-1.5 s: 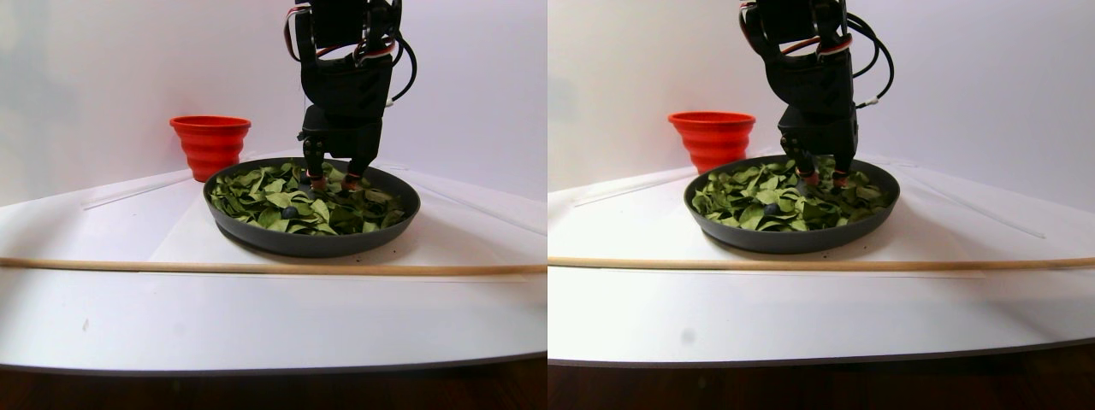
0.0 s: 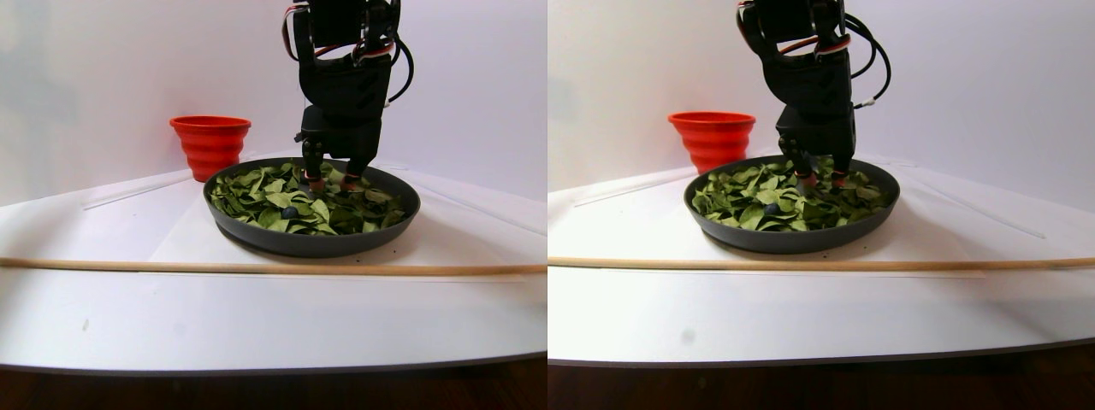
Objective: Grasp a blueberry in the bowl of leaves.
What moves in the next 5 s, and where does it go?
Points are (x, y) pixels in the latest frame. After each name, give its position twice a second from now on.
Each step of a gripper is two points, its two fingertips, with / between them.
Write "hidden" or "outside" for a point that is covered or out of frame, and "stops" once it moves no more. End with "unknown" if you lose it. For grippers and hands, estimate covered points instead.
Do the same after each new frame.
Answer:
black gripper with red fingertips: (315, 186)/(347, 186) (318, 187)/(349, 185) (325, 188)/(358, 186) (327, 188)/(359, 186) (327, 188)/(359, 186) (328, 191)/(359, 189) (331, 196)/(365, 194) (333, 196)/(366, 195) (335, 196)/(365, 195) (335, 196)/(363, 194) (331, 189)/(357, 186)

